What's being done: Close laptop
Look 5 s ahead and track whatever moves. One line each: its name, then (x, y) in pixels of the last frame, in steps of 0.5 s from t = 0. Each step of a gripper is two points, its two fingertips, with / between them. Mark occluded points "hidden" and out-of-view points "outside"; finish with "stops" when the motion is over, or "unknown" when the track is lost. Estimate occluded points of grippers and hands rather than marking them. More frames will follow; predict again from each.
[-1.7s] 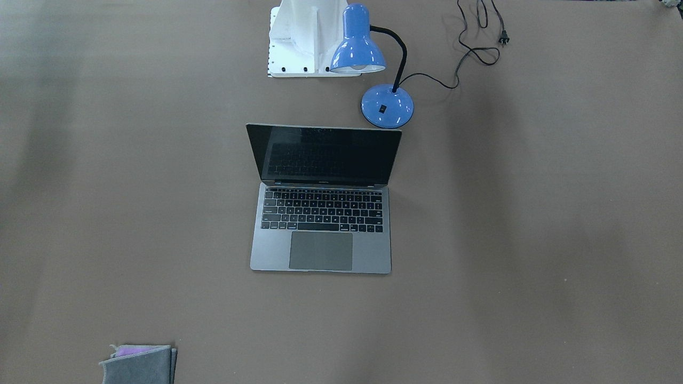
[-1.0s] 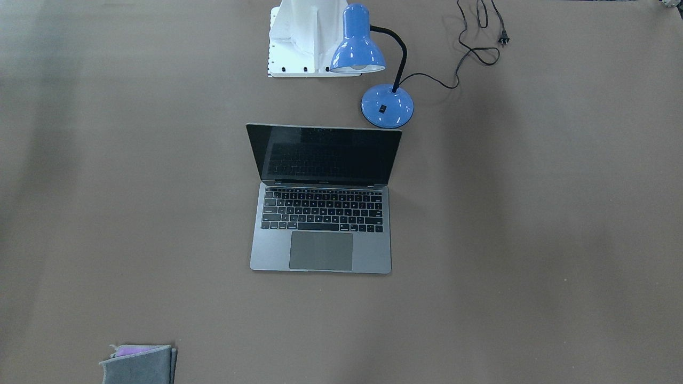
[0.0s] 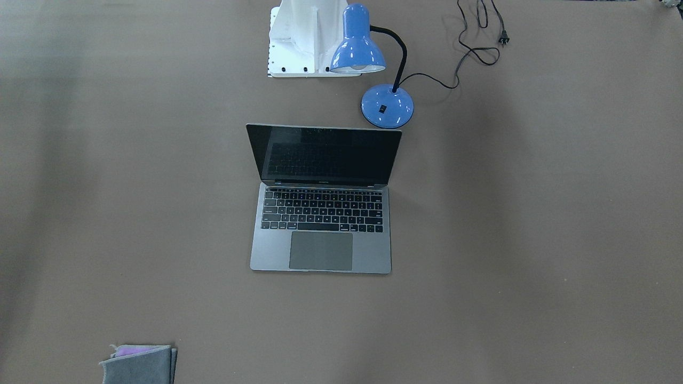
robot's left gripper: outside outside outside/(663, 150) (585, 161)/(552, 139) (489, 141)/(465, 118) (420, 121)/(413, 114) (376, 111)/(376, 111) (368, 110)/(368, 110) (369, 113)/(369, 113) (378, 125)/(378, 125) (381, 146)/(381, 146)
robot's right gripper: outside outside outside (50, 106)/(14, 117) (155, 94)/(132, 103) (196, 89)/(196, 89) (229, 94)/(229, 94) (250, 103)/(250, 103) (259, 116)/(259, 116) (259, 123)/(259, 123) (258, 135)/(258, 135)

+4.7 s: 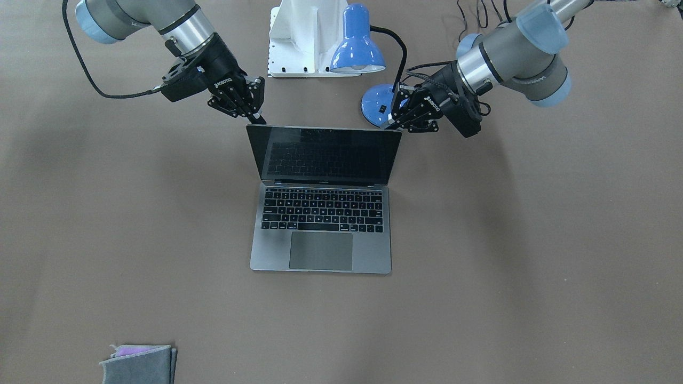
grey laptop: (323, 198) (323, 208) (322, 218) (321, 226) stops
robot's left gripper: (379, 132)/(379, 132) (383, 152)/(383, 152) (382, 175)/(382, 175) (380, 204)/(380, 204) (385, 232)/(385, 232) (382, 245)/(382, 245) (373, 237)/(373, 236) (431, 218)/(405, 209) (552, 193)/(508, 176) outside/(642, 163) outside
robot's right gripper: (258, 127)/(258, 127) (259, 140)/(259, 140) (256, 167)/(256, 167) (256, 198)/(256, 198) (257, 223)/(257, 223) (254, 238)/(254, 238) (257, 231)/(257, 231) (215, 224)/(199, 222) (102, 185)/(58, 185) outside outside

